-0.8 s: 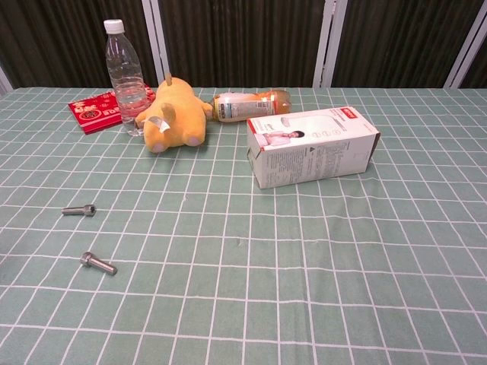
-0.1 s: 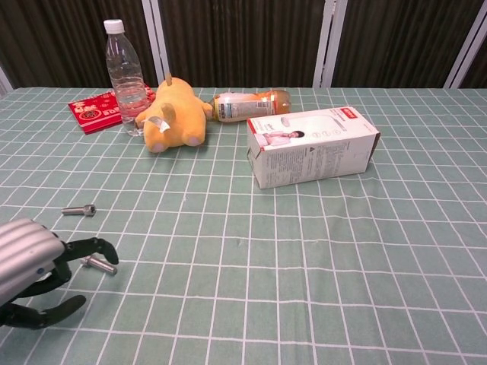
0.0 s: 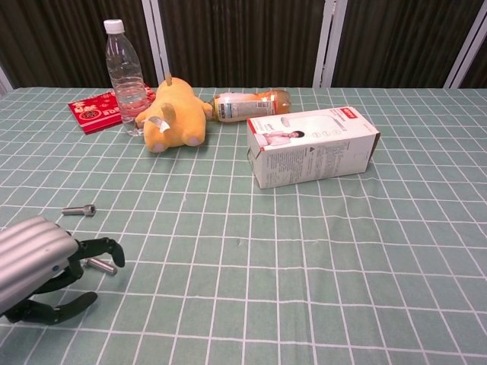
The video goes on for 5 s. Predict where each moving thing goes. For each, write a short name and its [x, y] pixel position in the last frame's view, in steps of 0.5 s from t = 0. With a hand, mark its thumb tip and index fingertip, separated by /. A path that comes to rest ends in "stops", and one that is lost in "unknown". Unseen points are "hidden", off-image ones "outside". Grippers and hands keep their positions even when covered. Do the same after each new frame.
silver metal bolt: [98, 263] [97, 264] [94, 263] [87, 254] [80, 252] stops
left robot hand: [94, 296]/[121, 265] [105, 286]/[118, 264] [112, 276]/[114, 262] [90, 253]/[92, 241] [77, 249]/[79, 238] [76, 254]/[82, 242] [72, 231]/[88, 210] [49, 199]/[60, 182] [65, 213]/[74, 200] [69, 217]/[74, 205] [65, 213]/[66, 203]

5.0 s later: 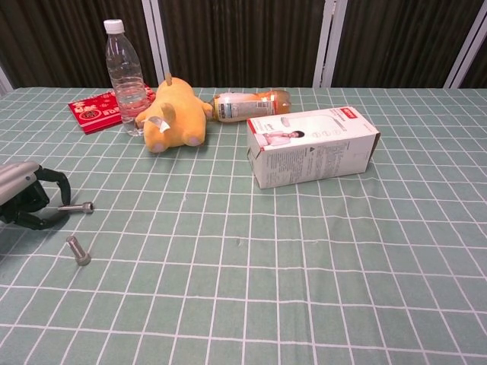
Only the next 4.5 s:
silver metal bolt: [78, 208] [82, 203] [88, 206] [93, 210] [99, 214] [105, 213] [111, 212] [116, 215] stops
left robot hand: [65, 213]/[66, 203] [69, 205]/[70, 196] [75, 206]/[76, 197] [80, 210]/[82, 200] [86, 212]/[88, 203] [92, 212]/[95, 203] [99, 211]/[102, 202] [104, 212]/[108, 203] [105, 210]/[120, 191] [105, 208]/[132, 179]

